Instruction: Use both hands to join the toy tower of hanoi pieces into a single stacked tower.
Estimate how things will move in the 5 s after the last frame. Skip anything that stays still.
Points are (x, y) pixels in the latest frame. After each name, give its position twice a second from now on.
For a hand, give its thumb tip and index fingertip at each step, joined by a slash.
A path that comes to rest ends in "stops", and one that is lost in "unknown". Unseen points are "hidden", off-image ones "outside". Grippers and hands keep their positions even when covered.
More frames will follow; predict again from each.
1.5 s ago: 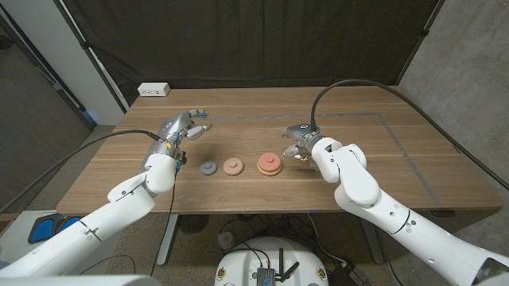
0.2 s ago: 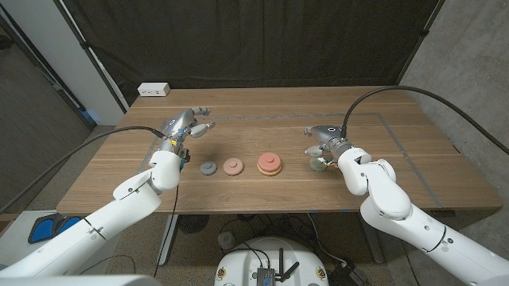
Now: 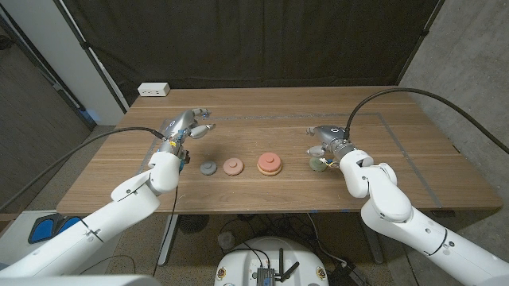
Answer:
left robot hand: (216, 125)/(209, 113) (217, 128)/(212, 115) (219, 132)/(216, 118) (221, 135)/(221, 120) (222, 138)/(224, 122) (223, 144)/(227, 129) (224, 151)/(230, 136) (226, 159)/(233, 143) (225, 164)/(234, 148) (225, 168)/(234, 149) (225, 170)/(235, 149)
right robot hand: (307, 152)/(307, 132) (310, 153)/(311, 133) (313, 155)/(314, 135) stops

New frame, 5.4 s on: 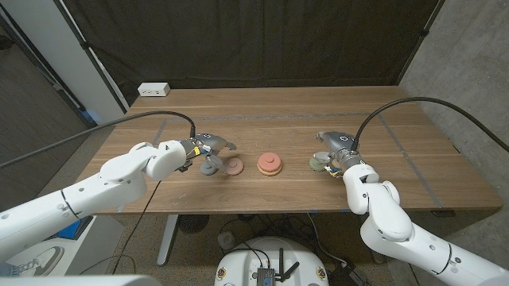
robot's left hand: (229, 160) (231, 163) (233, 165) (234, 165) (234, 166) (234, 168) (234, 169) (233, 168) (234, 164) (233, 159) (233, 155)

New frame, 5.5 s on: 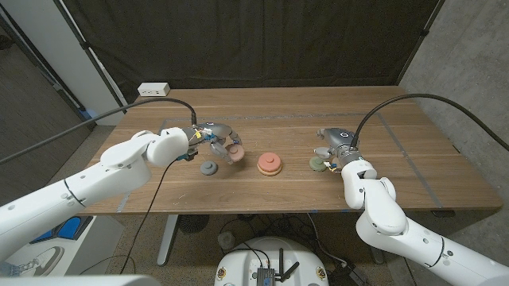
small pink disc: (234, 153) (240, 151) (247, 149) (253, 148) (259, 149) (265, 150) (268, 153) (270, 156) stops
left robot hand: (231, 163)/(240, 144) (237, 161)/(247, 142) (243, 159)/(254, 140) (249, 158)/(260, 139) (255, 159)/(266, 141) (260, 160)/(272, 142) (263, 162)/(275, 145) (265, 164)/(277, 146) (266, 165)/(278, 149) stops
right robot hand: (314, 150)/(317, 133) (316, 150)/(319, 133) (317, 150)/(320, 133) (318, 150)/(322, 134) (320, 150)/(324, 134) (321, 150)/(325, 134) stops

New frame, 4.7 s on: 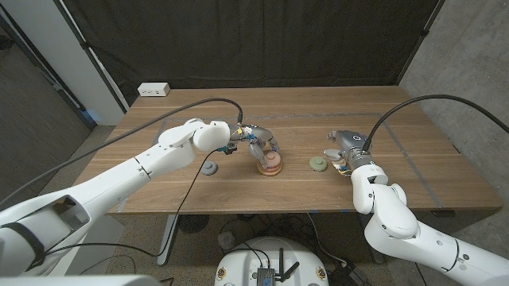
left robot hand: (266, 168)/(278, 150) (266, 168)/(278, 151) (265, 167)/(277, 149) (266, 168)/(278, 150) (266, 168)/(278, 151) (266, 168)/(278, 150) (266, 166)/(278, 149) (264, 165)/(278, 149) (262, 162)/(276, 147) (261, 162)/(269, 142) (256, 157)/(262, 138)

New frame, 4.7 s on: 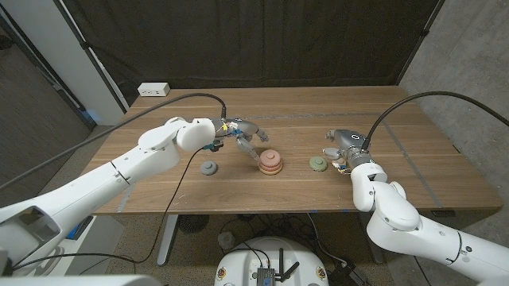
left robot hand: (260, 161)/(266, 141) (253, 154)/(258, 136) (244, 151)/(247, 133) (234, 149)/(238, 134) (227, 150)/(230, 135) (225, 153)/(225, 136) (222, 153)/(223, 136) (219, 154)/(220, 137) stops
right robot hand: (323, 151)/(326, 135) (321, 149)/(323, 134) (318, 148)/(320, 133) (319, 147)/(321, 133) (321, 146)/(322, 132) (320, 148)/(322, 133) (318, 150)/(321, 134) (316, 152)/(319, 136) (315, 155)/(318, 137) (314, 158)/(318, 140) (313, 160)/(318, 143)

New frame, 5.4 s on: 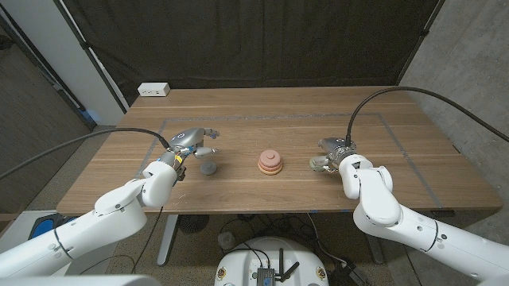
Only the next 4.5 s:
right robot hand: (313, 162)/(319, 145) (313, 164)/(319, 148) (313, 166)/(320, 151) (313, 168)/(321, 153) (313, 170)/(321, 155) (313, 170)/(321, 155) (313, 170)/(320, 155) (313, 169)/(320, 154) stops

